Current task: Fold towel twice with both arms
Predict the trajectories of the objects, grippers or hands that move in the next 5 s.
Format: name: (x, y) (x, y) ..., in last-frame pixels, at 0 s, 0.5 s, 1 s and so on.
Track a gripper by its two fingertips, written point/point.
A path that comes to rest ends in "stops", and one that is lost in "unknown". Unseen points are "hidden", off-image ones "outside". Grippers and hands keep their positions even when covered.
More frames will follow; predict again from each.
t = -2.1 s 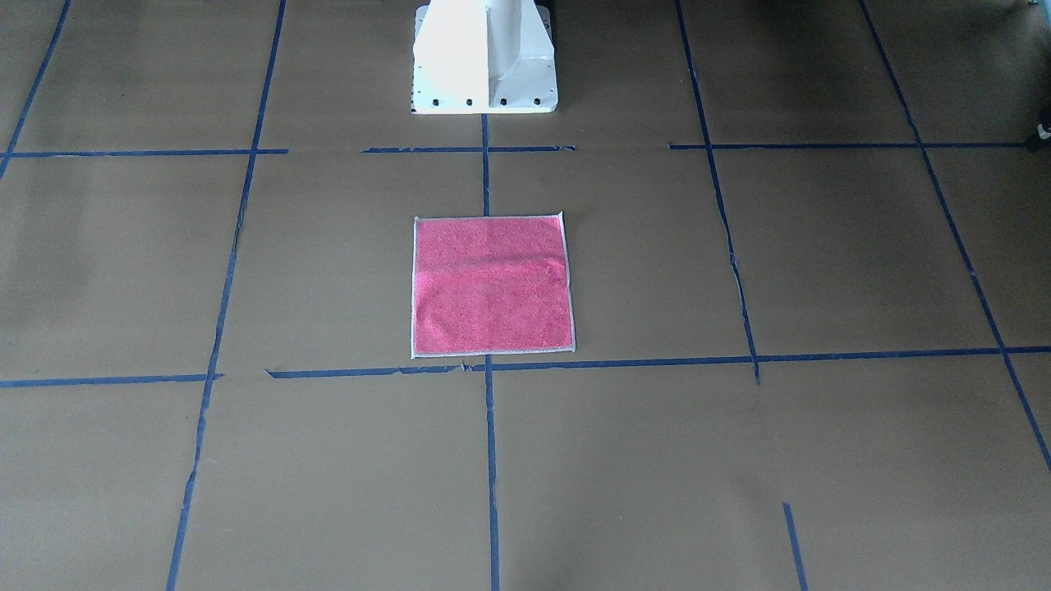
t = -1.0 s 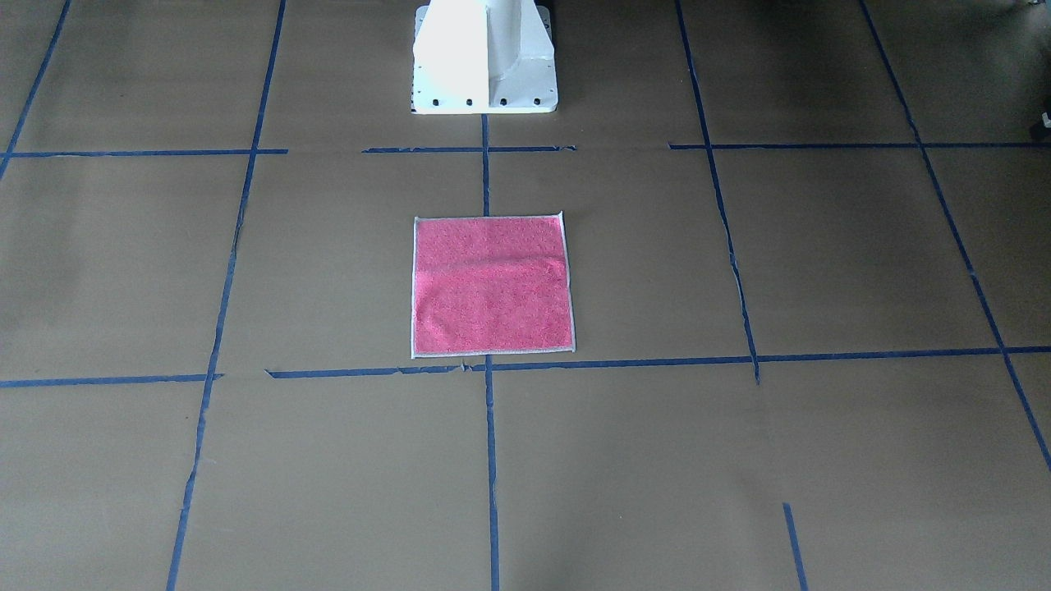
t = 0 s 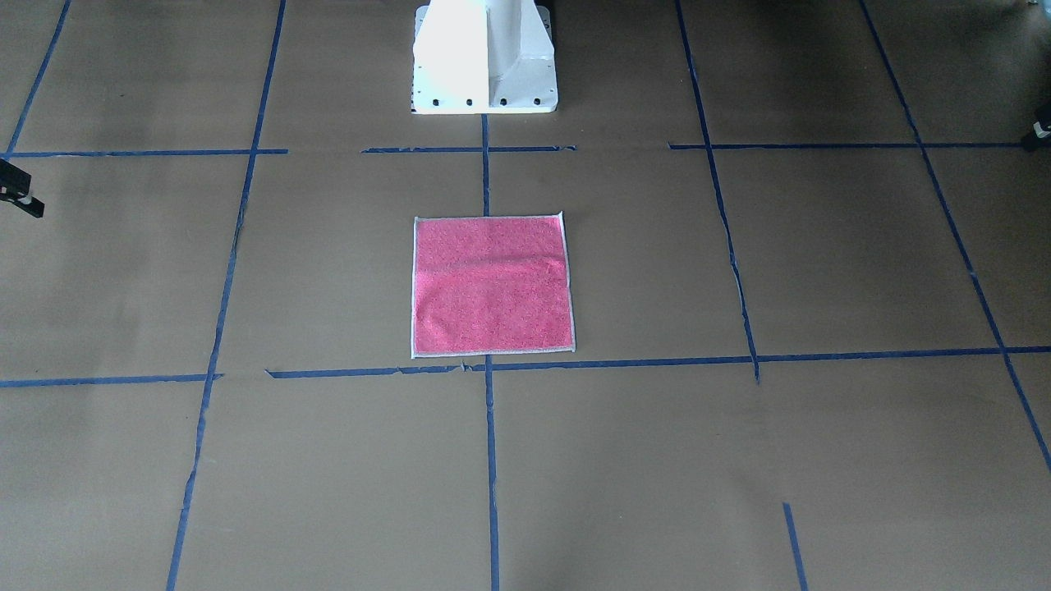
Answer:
robot's left gripper: outside/(1026, 147) (957, 172)/(901, 171) (809, 183)/(756, 192) (710, 184)/(660, 199) (662, 180)/(616, 198) (655, 178)/(609, 196) (654, 177)/(608, 195) (654, 177)/(608, 194) (649, 176)/(604, 194) (612, 184)/(568, 203) (588, 199)/(547, 218)
robot's right gripper: (41, 211)/outside (156, 204)/(98, 216) (287, 205)/(233, 210) (392, 196)/(341, 193) (437, 212)/(390, 202) (443, 226)/(401, 214) (439, 228)/(402, 217) (429, 226)/(414, 221) (423, 217)/(423, 216) stops

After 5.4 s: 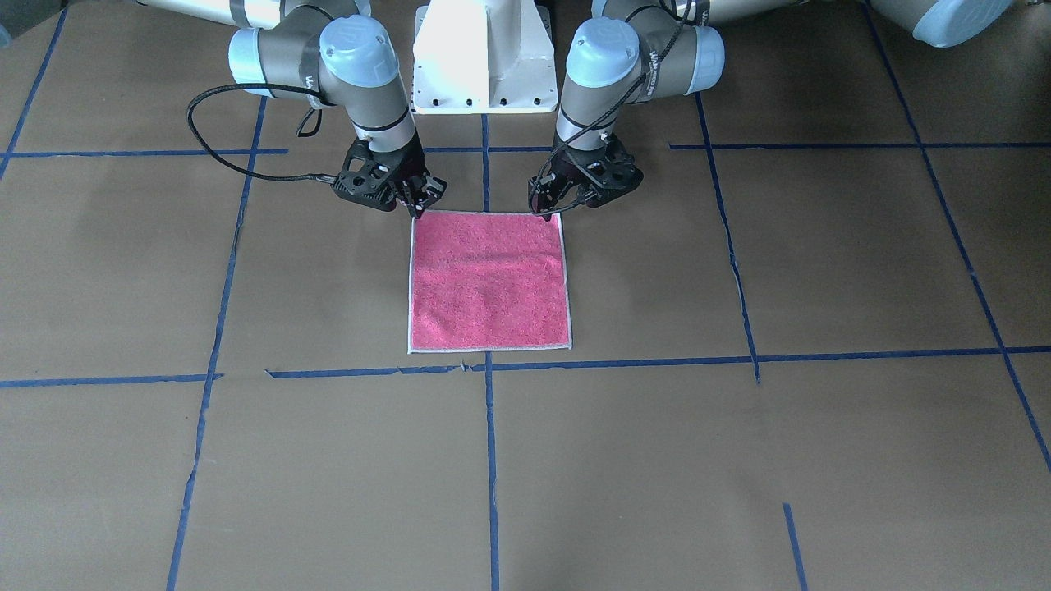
pink and grey towel: (489, 282) (489, 282) (489, 282) (489, 281) (488, 279) (480, 263) (475, 257) (475, 269) (475, 282) stops
robot's left gripper: (581, 203)/(545, 219) (574, 206)/(547, 219) (569, 210)/(544, 221) (559, 216)/(554, 218) (548, 211)/(548, 211) (539, 187)/(539, 187) (546, 196)/(546, 196) (548, 239)/(548, 239) (547, 271)/(547, 271) (549, 284)/(549, 284) (553, 293)/(552, 293)
robot's right gripper: (419, 213)/(419, 213) (419, 214)/(419, 214) (419, 214)/(418, 214) (419, 214)/(418, 214) (419, 212)/(419, 212) (405, 188)/(404, 188) (405, 196)/(405, 196) (409, 239)/(409, 239) (403, 267)/(403, 267) (406, 286)/(406, 285) (407, 297)/(407, 297)

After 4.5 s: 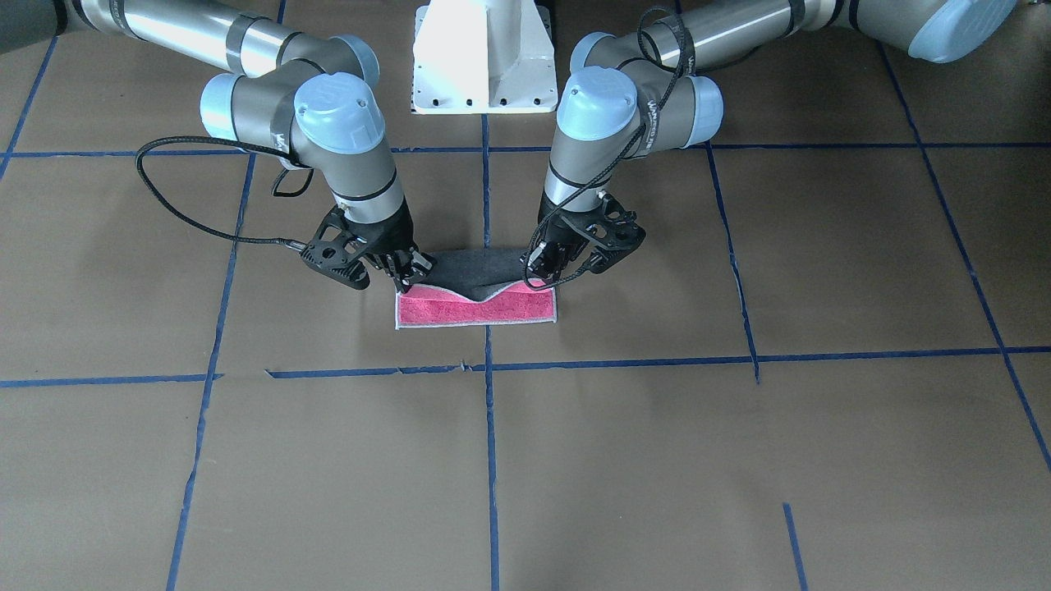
pink and grey towel: (475, 287) (475, 288) (476, 289) (476, 289) (476, 289) (476, 289) (478, 288) (478, 288) (474, 288) (470, 289) (447, 286)
robot's left gripper: (549, 285)/(549, 285) (553, 293)/(552, 293) (554, 295)/(544, 301) (567, 275)/(534, 294) (561, 252)/(533, 274) (561, 240)/(534, 263) (559, 242)/(537, 262) (549, 256)/(548, 256) (546, 259)/(546, 259) (509, 263)/(508, 264) (444, 254)/(443, 255)
robot's right gripper: (406, 287)/(406, 287) (407, 298)/(407, 298) (421, 305)/(394, 293) (413, 289)/(364, 266) (355, 256)/(305, 237) (350, 252)/(300, 233) (352, 251)/(301, 233) (353, 250)/(302, 233) (351, 251)/(301, 233) (327, 250)/(277, 232) (278, 250)/(227, 232)

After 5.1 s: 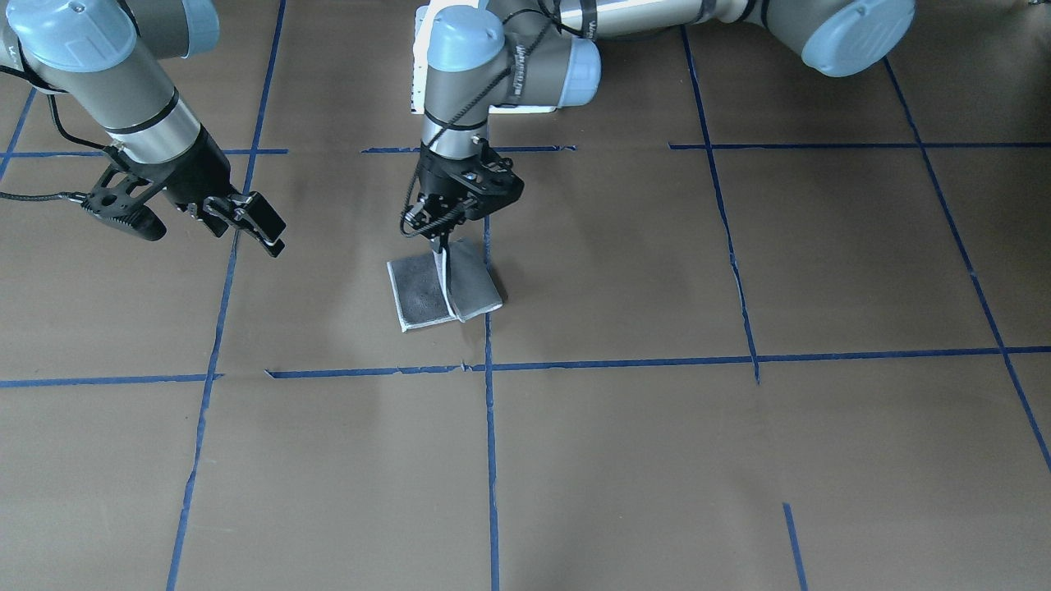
pink and grey towel: (445, 286) (436, 286) (426, 286) stops
robot's left gripper: (438, 253)/(437, 253) (396, 254)/(395, 255) (389, 265)/(376, 271) (397, 264)/(350, 284) (479, 246)/(430, 262) (634, 217)/(580, 221) (819, 191)/(756, 184) (982, 175)/(914, 159) outside/(1043, 155) outside outside
robot's right gripper: (277, 251)/(225, 232) (271, 251)/(219, 233) (266, 250)/(215, 232) (241, 234)/(190, 216) (200, 215)/(144, 204) (112, 220)/(50, 217) (7, 210)/outside outside outside stops

